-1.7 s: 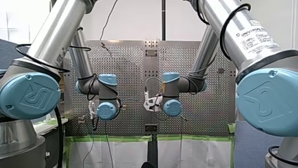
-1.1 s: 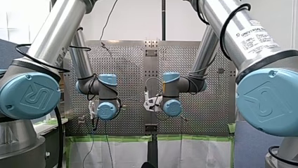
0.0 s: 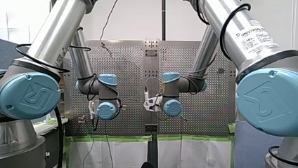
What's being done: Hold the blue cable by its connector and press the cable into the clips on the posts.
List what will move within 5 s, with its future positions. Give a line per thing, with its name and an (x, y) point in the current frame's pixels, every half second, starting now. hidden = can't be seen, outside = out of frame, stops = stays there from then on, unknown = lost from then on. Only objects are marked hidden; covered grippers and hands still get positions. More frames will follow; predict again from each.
blue cable: (111, 121) (111, 121) (111, 121) (111, 121) (111, 121) (111, 121) (109, 123) (109, 124) (108, 125) (108, 120) (108, 115)
robot's left gripper: (117, 102) (117, 102) (117, 102) (117, 102) (117, 102) (117, 103) (117, 108) (117, 108) (117, 108) (121, 100) (117, 92)
robot's right gripper: (159, 100) (159, 100) (159, 100) (159, 100) (159, 100) (159, 100) (156, 108) (154, 116) (151, 116) (154, 110) (152, 95)

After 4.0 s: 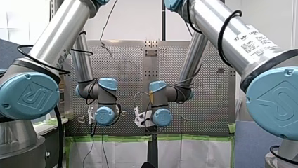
blue cable: (108, 125) (108, 120) (108, 115) (108, 110) (106, 103) (105, 96) (104, 93) (103, 92) (102, 92) (100, 92) (98, 92)
robot's left gripper: (117, 108) (121, 100) (117, 92) (114, 85) (113, 71) (108, 58) (101, 53) (97, 49) (96, 43) stops
robot's right gripper: (151, 116) (154, 110) (152, 95) (149, 82) (149, 61) (147, 54) (144, 49) (140, 53) (135, 46) (136, 43) (137, 47)

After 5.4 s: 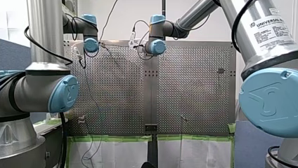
robot's left gripper: (93, 45) (93, 45) (93, 43) (94, 46) (96, 48) (96, 49) (95, 51) (92, 52) (92, 50) (92, 48) (92, 47)
robot's right gripper: (138, 47) (137, 45) (137, 48) (138, 49) (141, 49) (142, 47) (142, 48) (144, 51) (145, 48) stops

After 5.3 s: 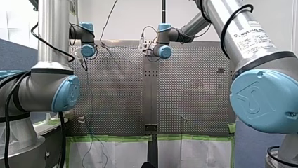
blue cable: (94, 92) (94, 92) (95, 92) (95, 92) (96, 92) (100, 92) (104, 92) (100, 91) stops
robot's left gripper: (93, 47) (91, 49) (91, 51) (94, 53) (97, 47) (105, 47) (106, 45) (102, 40) (101, 43) stops

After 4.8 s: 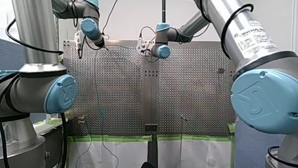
blue cable: (101, 91) (97, 91) (95, 91) (95, 91) (96, 91) (101, 93) (125, 99) (129, 102) (125, 102) (128, 102) (132, 102)
robot's left gripper: (101, 43) (100, 43) (98, 43) (98, 43) (97, 43) (105, 50) (118, 50) (121, 48) (120, 53) (118, 53) (116, 53)
robot's right gripper: (144, 50) (143, 50) (143, 50) (143, 50) (143, 50) (143, 50) (143, 50) (143, 50) (141, 51) (141, 43) (141, 45)

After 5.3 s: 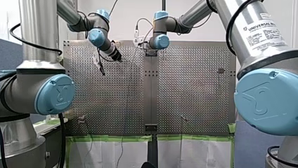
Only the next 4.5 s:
robot's left gripper: (119, 57) (123, 65) (126, 65) (128, 63) (128, 63) (129, 62) (131, 59) (133, 56) (135, 61) (134, 60)

